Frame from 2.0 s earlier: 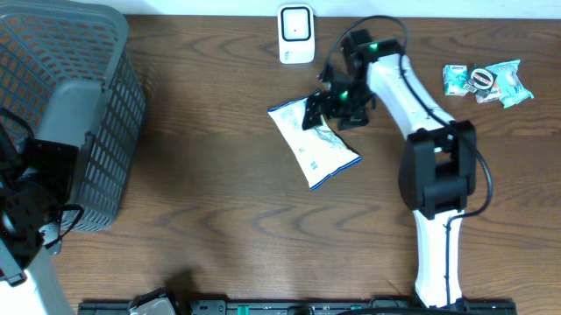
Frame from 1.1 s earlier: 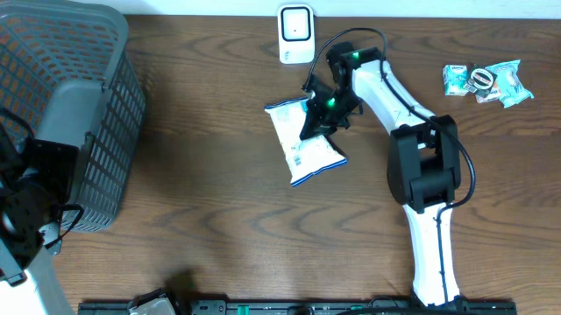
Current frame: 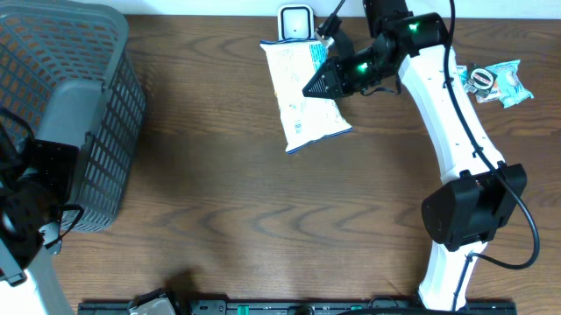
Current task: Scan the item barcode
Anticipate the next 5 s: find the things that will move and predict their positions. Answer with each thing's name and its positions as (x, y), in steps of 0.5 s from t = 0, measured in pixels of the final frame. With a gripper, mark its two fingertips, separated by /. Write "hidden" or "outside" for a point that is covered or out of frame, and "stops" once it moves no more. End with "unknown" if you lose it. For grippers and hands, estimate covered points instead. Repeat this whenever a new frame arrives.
white snack bag with colorful front: (305, 94) (340, 94) (354, 101) (338, 118) (321, 135) (312, 140) (300, 89) (297, 42) (316, 24) (385, 49) (442, 65)
robot's right gripper: (305, 92)/(305, 92) (332, 85)/(332, 85) (356, 100)/(356, 100) (299, 143)/(319, 130) (296, 121)/(334, 104) (306, 139)/(329, 131) (307, 103)/(307, 103) (305, 4)/(305, 4) (314, 8)/(314, 8) (426, 27)/(429, 28) (435, 55)/(478, 64)

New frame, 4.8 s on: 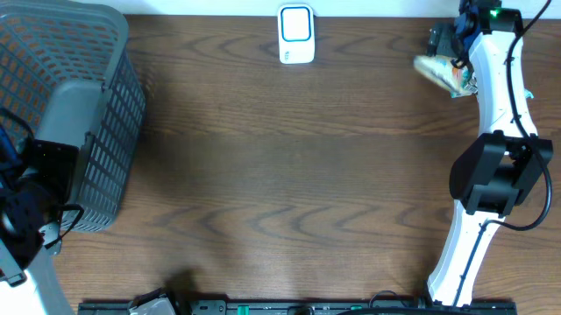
white snack bag with colorful front: (446, 72) (437, 54) stops
robot's right gripper: (439, 48)/(482, 56) (424, 40)/(472, 50) (388, 79)/(442, 80) (381, 172)/(429, 176) (384, 204)/(432, 210) (390, 197)/(437, 206) (406, 178)/(453, 181) (407, 172)/(453, 173) (397, 181)/(443, 176) stops

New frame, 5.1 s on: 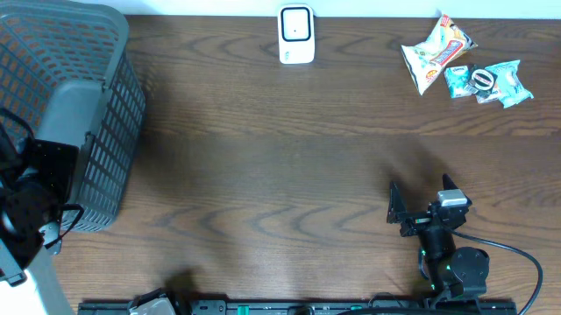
robot's left gripper: (45, 220)/(59, 158) (45, 220)/(59, 158) (45, 220)/(59, 158) (45, 220)/(59, 158) (46, 223)/(59, 161) (80, 169)/(113, 129) (150, 159)/(198, 165) (155, 167)/(204, 178) (157, 166)/(206, 179) (158, 165)/(207, 178) (163, 167)/(209, 178)

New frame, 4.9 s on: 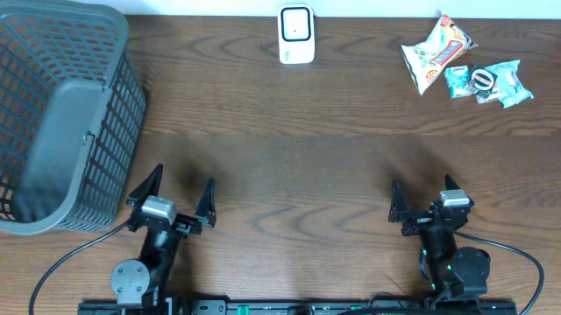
robot's left gripper: (162, 165)/(209, 178) (164, 175)/(208, 182) (161, 176)/(205, 181) (160, 176)/(205, 182) (152, 178)/(198, 180) stops
robot's right gripper: (396, 181)/(443, 176) (396, 181)/(443, 176) (396, 181)/(443, 176) (396, 181)/(443, 176) (396, 181)/(443, 176) (396, 181)/(443, 176) (396, 181)/(443, 176) (396, 181)/(443, 176) (405, 179)/(453, 177) stops

